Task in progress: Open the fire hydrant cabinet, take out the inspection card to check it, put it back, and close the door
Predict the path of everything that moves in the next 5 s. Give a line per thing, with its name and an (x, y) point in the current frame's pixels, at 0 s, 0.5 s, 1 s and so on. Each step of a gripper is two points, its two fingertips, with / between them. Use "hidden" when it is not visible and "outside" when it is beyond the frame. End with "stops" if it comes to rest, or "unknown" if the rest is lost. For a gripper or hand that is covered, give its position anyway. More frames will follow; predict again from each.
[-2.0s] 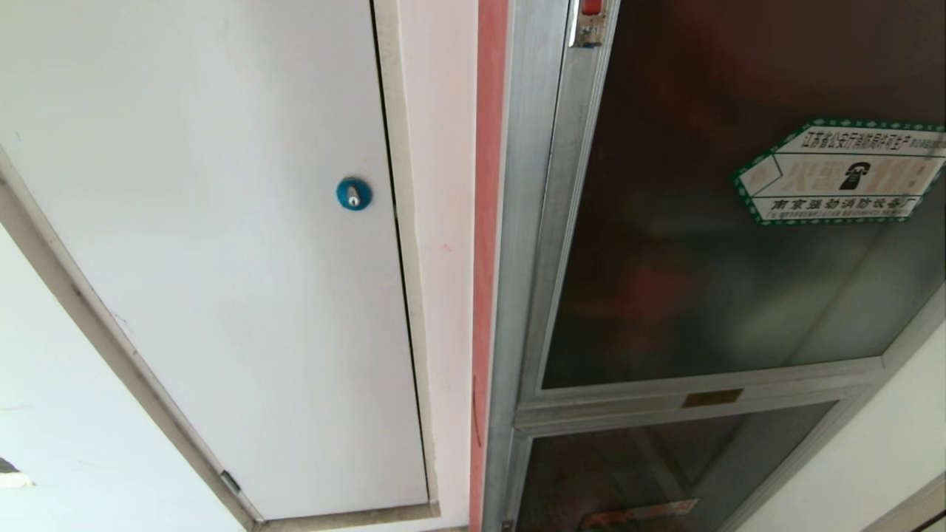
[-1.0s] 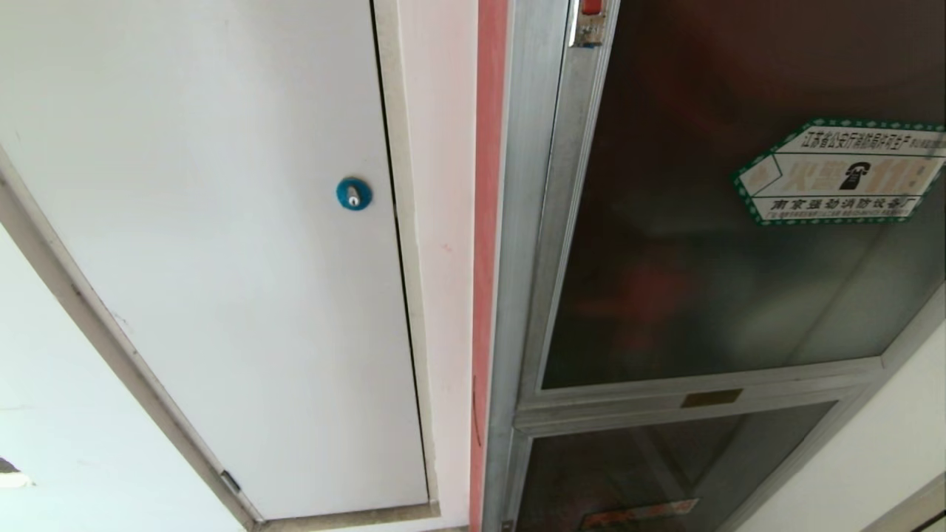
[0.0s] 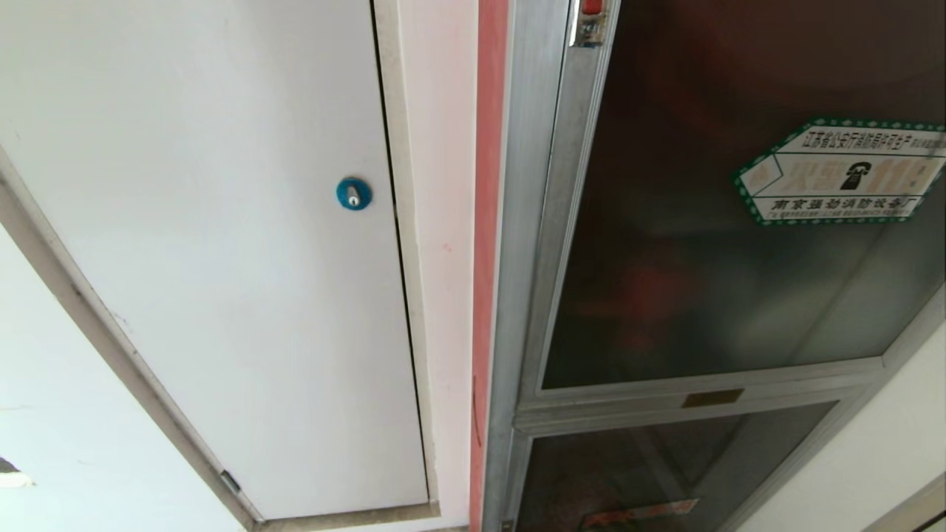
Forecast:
black gripper with white tips: outside (801, 177)/(798, 188) (687, 41)/(684, 52) (635, 10)/(633, 15) (608, 0)/(606, 3) (598, 0)/(596, 3) (596, 0)/(594, 3) (605, 0)/(603, 2) (596, 2)/(595, 6) (582, 5)/(580, 14) (599, 6)/(596, 15)

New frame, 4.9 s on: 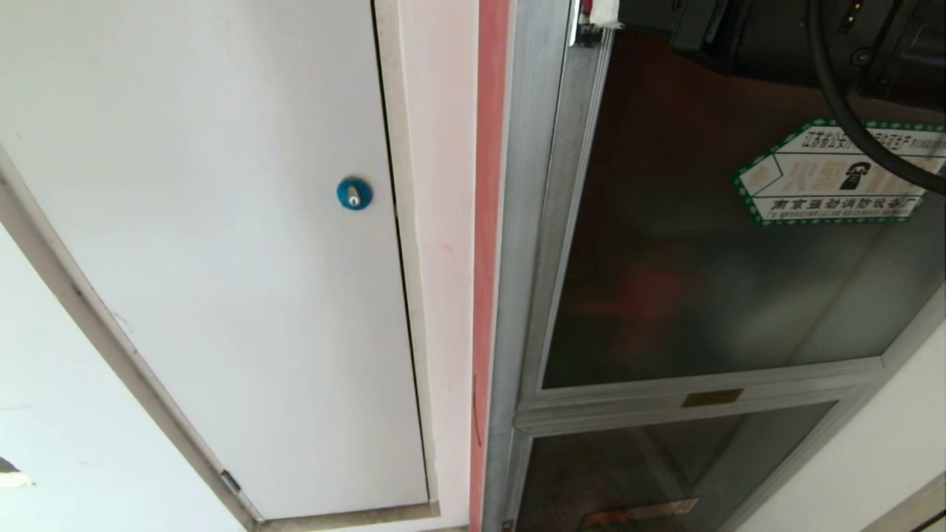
black gripper with white tips: (593, 7)/(590, 16) (615, 3)/(612, 11) (610, 0)/(609, 1) (619, 3)/(616, 10) (600, 1)/(597, 6) (581, 0)/(579, 3) outside outside outside outside outside

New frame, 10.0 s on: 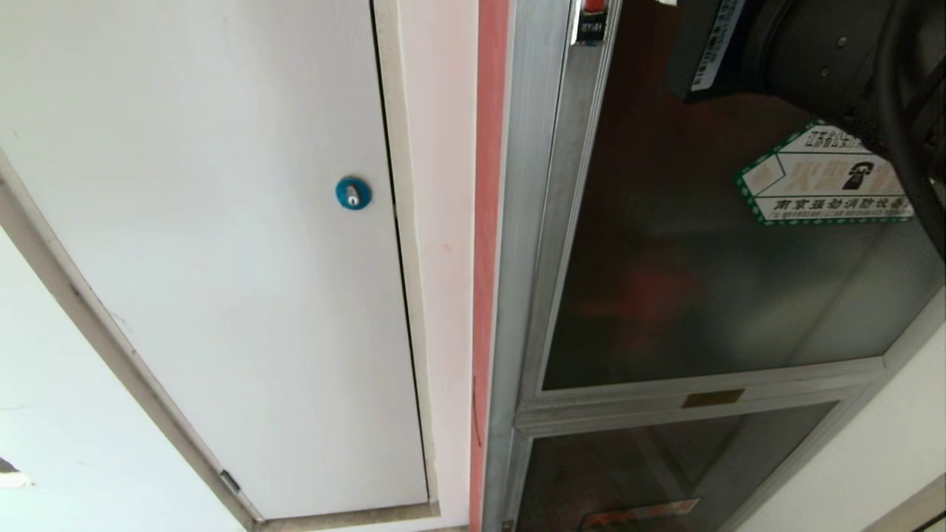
black gripper with white tips: (659, 0)/(658, 1) (641, 1)/(640, 3) (616, 16)/(613, 30) (605, 17)/(602, 29) (621, 11)/(617, 22) (646, 1)/(642, 10) (632, 0)/(630, 5) (631, 0)/(629, 5) (629, 0)/(626, 8) outside outside

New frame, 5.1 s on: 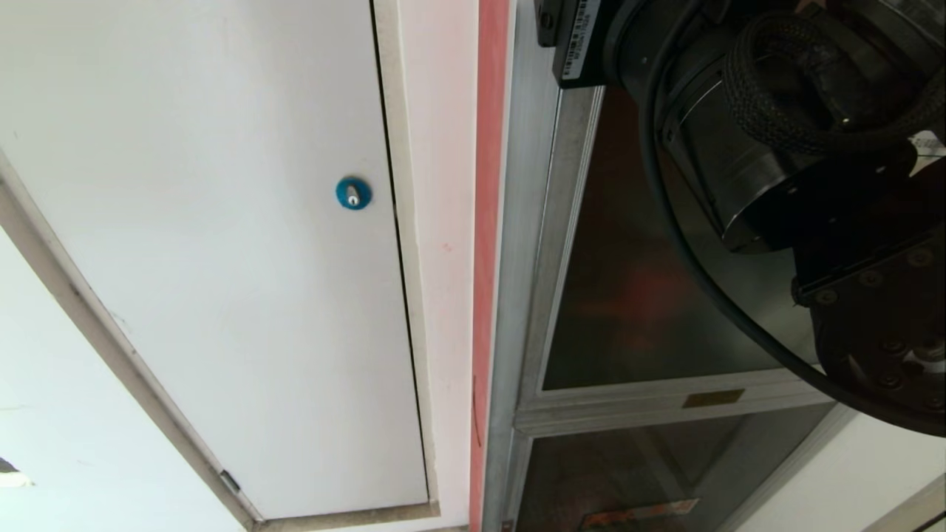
aluminium-framed glass cabinet door: (742, 192) (742, 192) (742, 192) (742, 192) (742, 192) (743, 193) (745, 195) (751, 200) (756, 204) stops

